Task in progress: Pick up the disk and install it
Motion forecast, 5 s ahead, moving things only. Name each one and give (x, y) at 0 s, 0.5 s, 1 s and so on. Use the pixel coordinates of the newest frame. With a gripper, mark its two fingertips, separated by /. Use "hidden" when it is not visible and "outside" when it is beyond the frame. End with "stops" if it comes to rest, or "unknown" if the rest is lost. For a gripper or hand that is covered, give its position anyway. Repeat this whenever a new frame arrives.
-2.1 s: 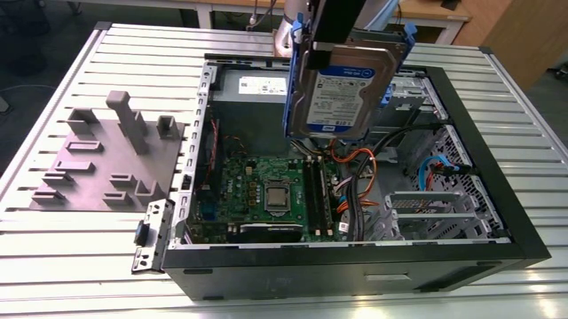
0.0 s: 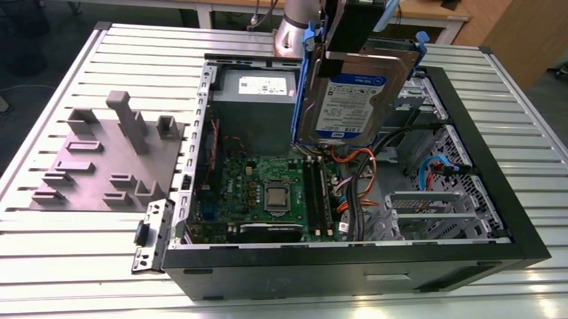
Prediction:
hard drive in blue caddy: (352, 94) (353, 95) (353, 96) (353, 97) (356, 97) (358, 97) (358, 97) (358, 97) (359, 100) (361, 106) (370, 110)
gripper: (326, 57)/(328, 72) (326, 57)/(328, 72) (326, 58)/(329, 74) (326, 59)/(329, 75) (330, 60)/(332, 76) (331, 60)/(334, 76) (331, 60)/(334, 76) (331, 60)/(334, 76) (332, 64)/(334, 80) (335, 70)/(337, 87) (347, 74)/(351, 92)

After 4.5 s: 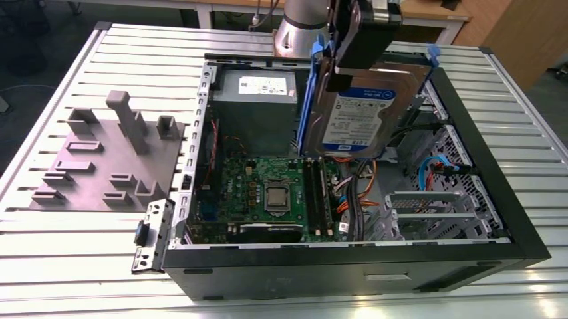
hard drive in blue caddy: (361, 106) (370, 110) (376, 114) (378, 118) (379, 122) (381, 126) (381, 127) (382, 128) (383, 129) (386, 130) (390, 131)
gripper: (335, 70)/(337, 87) (347, 74)/(351, 92) (350, 78)/(354, 95) (352, 84)/(356, 102) (353, 88)/(357, 106) (353, 89)/(357, 108) (353, 89)/(357, 108) (353, 89)/(357, 108) (354, 91)/(358, 111) (354, 93)/(358, 112) (360, 93)/(365, 112)

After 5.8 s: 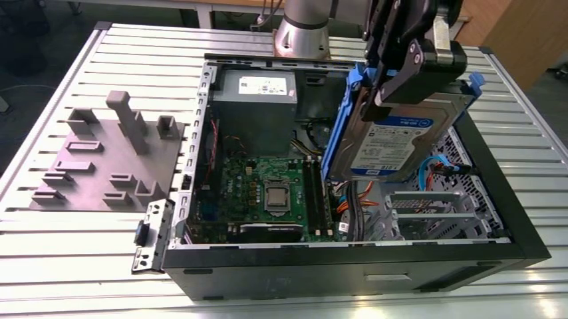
hard drive in blue caddy: (395, 133) (400, 136) (405, 140) (410, 144) (414, 147) (416, 148) (417, 149) (419, 153) (423, 157) (428, 158) (436, 159)
gripper: (368, 96)/(373, 116) (369, 98)/(374, 118) (374, 103)/(380, 123) (382, 107)/(388, 128) (389, 111)/(396, 132) (390, 112)/(397, 134) (390, 112)/(397, 134) (392, 115)/(398, 136) (396, 120)/(403, 141) (404, 121)/(412, 143) (412, 122)/(420, 144)

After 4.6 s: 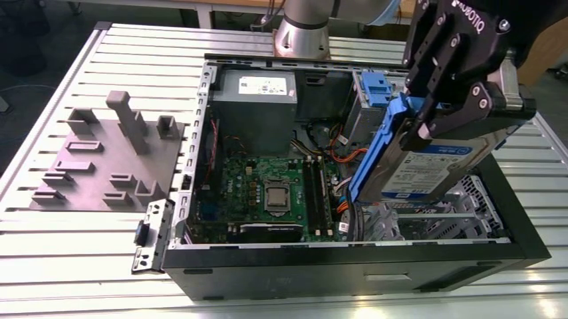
hard drive in blue caddy: (430, 159) (438, 159) (444, 159) (446, 159) (448, 159) (448, 159) (448, 159) (448, 159) (449, 159) (454, 160) (461, 160)
gripper: (406, 121)/(414, 143) (414, 122)/(422, 144) (422, 123)/(430, 144) (424, 123)/(432, 145) (424, 123)/(432, 145) (423, 123)/(432, 145) (423, 123)/(432, 145) (423, 123)/(432, 145) (424, 123)/(433, 145) (430, 123)/(440, 145) (437, 125)/(447, 146)

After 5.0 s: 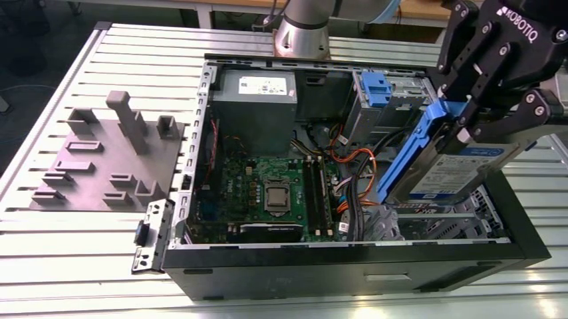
hard drive in blue caddy: (461, 160) (466, 163) (470, 165) (472, 166) (472, 168) (470, 169) (456, 181) (441, 193) (427, 204) (415, 214) (415, 214)
gripper: (437, 125)/(447, 146) (445, 128)/(455, 149) (449, 131)/(460, 152) (454, 133)/(464, 154) (454, 135)/(464, 156) (453, 137)/(463, 158) (451, 140)/(461, 161) (451, 140)/(461, 161) (451, 140)/(461, 161) (450, 137)/(462, 164) (445, 143)/(457, 169)

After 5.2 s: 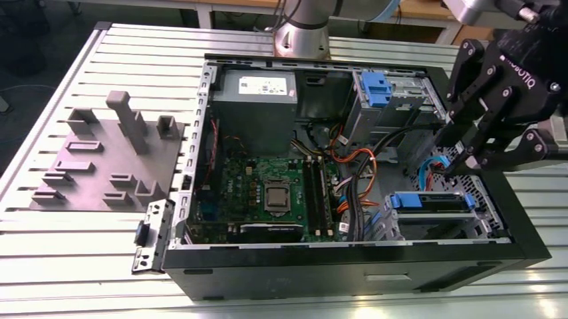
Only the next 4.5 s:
gripper: (444, 145)/(455, 171) (442, 158)/(447, 168) (440, 167)/(440, 168) (436, 172)/(436, 172) (433, 176)/(433, 177) (434, 177)/(434, 177) (434, 177)/(434, 177) (435, 177)/(435, 177) (439, 177)/(439, 177) (440, 177)/(440, 177)

